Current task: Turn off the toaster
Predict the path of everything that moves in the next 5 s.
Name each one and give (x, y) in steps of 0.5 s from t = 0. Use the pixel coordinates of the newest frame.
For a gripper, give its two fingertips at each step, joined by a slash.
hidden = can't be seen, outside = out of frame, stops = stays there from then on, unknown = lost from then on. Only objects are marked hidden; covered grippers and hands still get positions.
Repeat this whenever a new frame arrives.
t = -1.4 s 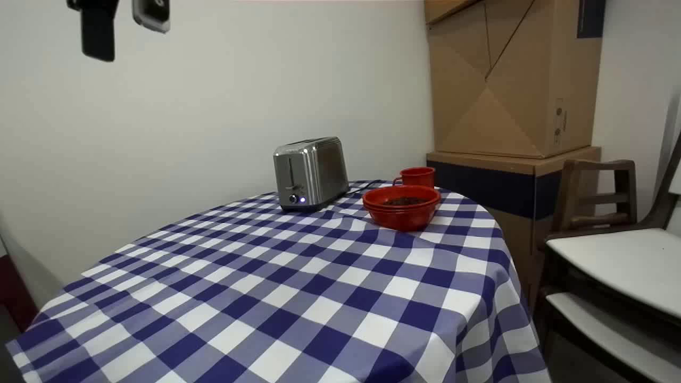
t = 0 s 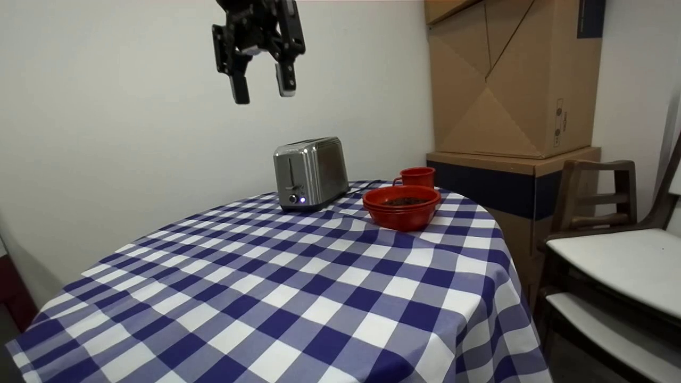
gripper: (286, 96)/(245, 105) (321, 132)/(285, 137) (322, 161)/(291, 163) (331, 176)/(300, 181) (328, 181)/(299, 185) (326, 188)/(297, 191) (327, 195)/(298, 198) (329, 201)/(301, 203) (329, 202)/(302, 202) (329, 203)/(302, 203) (304, 212)/(277, 210)

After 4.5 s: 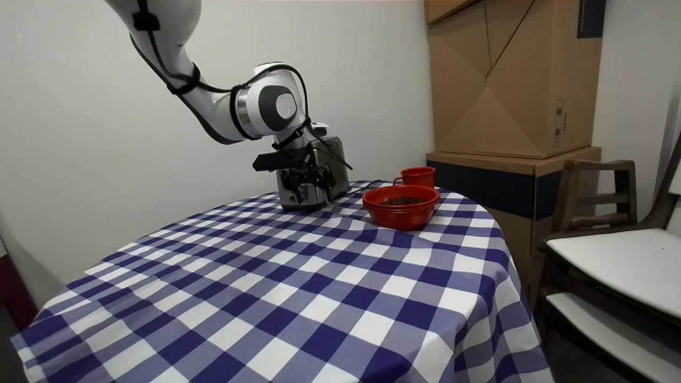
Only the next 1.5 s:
gripper: (328, 204)/(301, 205) (302, 211)/(275, 208) (286, 191)/(258, 189) (258, 187)/(229, 187)

